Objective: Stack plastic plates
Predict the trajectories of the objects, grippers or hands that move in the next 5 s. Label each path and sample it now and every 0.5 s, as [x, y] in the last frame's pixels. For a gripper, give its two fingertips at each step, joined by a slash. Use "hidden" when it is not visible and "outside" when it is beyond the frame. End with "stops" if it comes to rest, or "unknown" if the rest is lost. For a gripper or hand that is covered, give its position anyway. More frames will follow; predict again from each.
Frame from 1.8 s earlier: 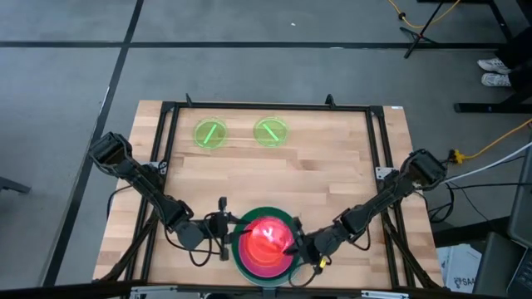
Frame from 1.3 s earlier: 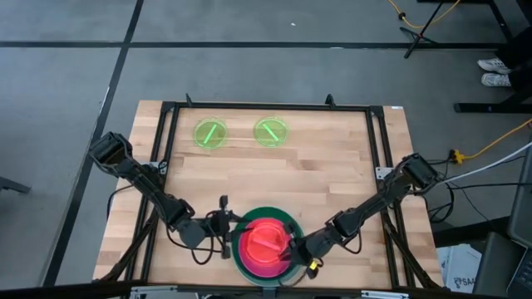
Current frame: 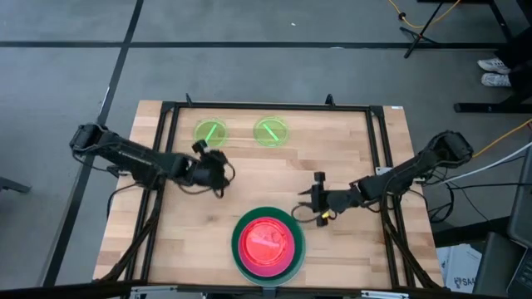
translucent green plate: [210, 134] [210, 134] [211, 134] [212, 134] [213, 134] [215, 135] [221, 139] [241, 159] [258, 186] [266, 214] [267, 236]
robot's left gripper: [224, 156]/[227, 160] [217, 145]/[219, 149] [215, 144]/[217, 148] [216, 146]/[217, 151] [216, 147]/[217, 151] [216, 144]/[216, 146] [225, 153]/[225, 153] [241, 170]/[241, 170] [249, 201]/[249, 201] [261, 239]/[261, 239] [258, 261]/[258, 261]
robot's right gripper: [298, 202]/[298, 195] [298, 189]/[299, 182] [298, 189]/[299, 182] [298, 189]/[299, 182] [298, 189]/[299, 182] [298, 185]/[300, 178] [298, 183]/[300, 176] [298, 186]/[299, 179] [300, 202]/[300, 195] [304, 215]/[304, 207] [313, 236]/[312, 228]

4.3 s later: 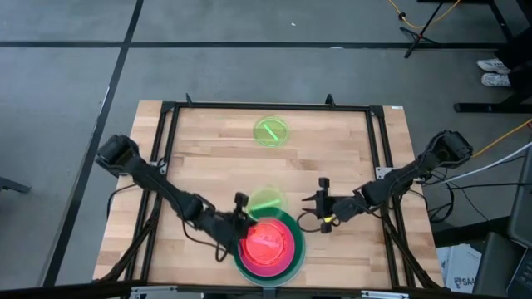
translucent pink plate: [266, 242] [266, 242] [266, 242] [266, 242] [266, 242] [266, 234] [265, 220] stops
translucent green plate: [266, 205] [266, 227] [267, 245] [266, 243] [266, 243] [266, 234] [265, 220] stops
orange plate: [266, 243] [266, 243] [266, 243] [266, 243] [266, 243] [266, 234] [265, 221] stops
magenta plate: [266, 247] [266, 247] [266, 247] [266, 247] [266, 247] [265, 238] [264, 224] stops
dark green plate: [267, 244] [267, 244] [267, 244] [267, 244] [267, 244] [267, 236] [266, 222] stops
pale teal plate: [269, 248] [269, 248] [269, 248] [269, 248] [269, 248] [268, 239] [268, 223] stops
robot's left gripper: [257, 222]/[257, 222] [261, 257]/[261, 257] [258, 263]/[258, 263] [253, 257]/[251, 263] [228, 280]/[226, 286] [241, 274]/[240, 279] [248, 255]/[248, 261] [240, 252]/[238, 257] [238, 217]/[237, 222] [242, 195]/[242, 200] [245, 192]/[244, 196]
robot's right gripper: [302, 209]/[302, 201] [310, 227]/[310, 220] [311, 240]/[311, 232] [311, 253]/[309, 246] [313, 269]/[310, 261] [302, 274]/[300, 266] [295, 255]/[293, 247] [305, 232]/[305, 225] [296, 162]/[299, 156] [288, 128]/[292, 124] [283, 125]/[287, 121]

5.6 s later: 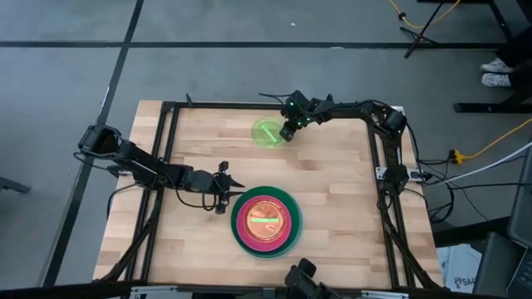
translucent green plate: [269, 133] [273, 138] [273, 147] [271, 180] [269, 199] [267, 211] [265, 221] stops
robot's left gripper: [245, 188]/[245, 193] [245, 187]/[245, 191] [244, 185]/[244, 190] [242, 182]/[242, 187] [239, 176]/[239, 181] [239, 176]/[239, 181] [239, 177]/[240, 182] [235, 168]/[235, 173] [223, 158]/[224, 162] [222, 156]/[222, 161] [220, 159]/[220, 159]
robot's right gripper: [283, 129]/[285, 126] [283, 126]/[284, 126] [281, 129]/[281, 129] [274, 157]/[274, 157] [261, 190]/[261, 190] [263, 199]/[261, 194] [272, 193]/[270, 184] [286, 167]/[285, 158] [303, 153]/[304, 144] [314, 153]/[315, 147] [329, 141]/[329, 141]

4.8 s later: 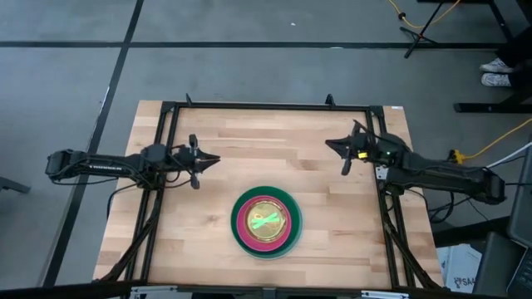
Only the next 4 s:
robot's right gripper: [325, 142]/[326, 142] [334, 143]/[334, 143] [339, 144]/[339, 144] [338, 147]/[338, 147] stops

